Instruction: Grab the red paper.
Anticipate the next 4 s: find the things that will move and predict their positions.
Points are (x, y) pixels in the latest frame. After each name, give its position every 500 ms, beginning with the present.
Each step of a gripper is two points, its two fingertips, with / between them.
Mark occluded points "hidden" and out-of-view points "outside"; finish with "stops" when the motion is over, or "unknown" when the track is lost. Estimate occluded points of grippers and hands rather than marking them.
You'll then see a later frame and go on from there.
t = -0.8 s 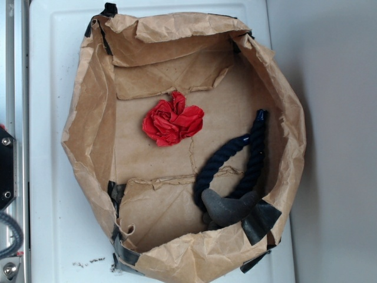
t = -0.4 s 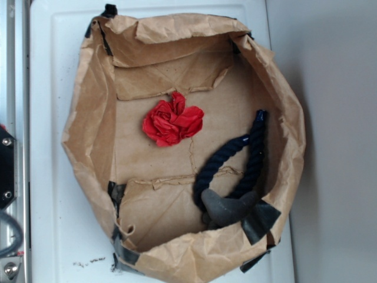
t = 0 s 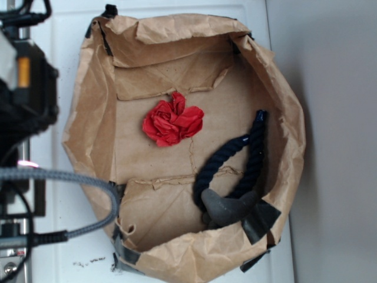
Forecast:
black robot gripper: outside (80, 154)/(80, 85) (158, 158)/(162, 89) (206, 157)/(215, 91) (191, 153)/(201, 88) (168, 150)/(178, 85) (158, 146)/(167, 83) (174, 148)/(182, 89) (179, 144)/(187, 103)

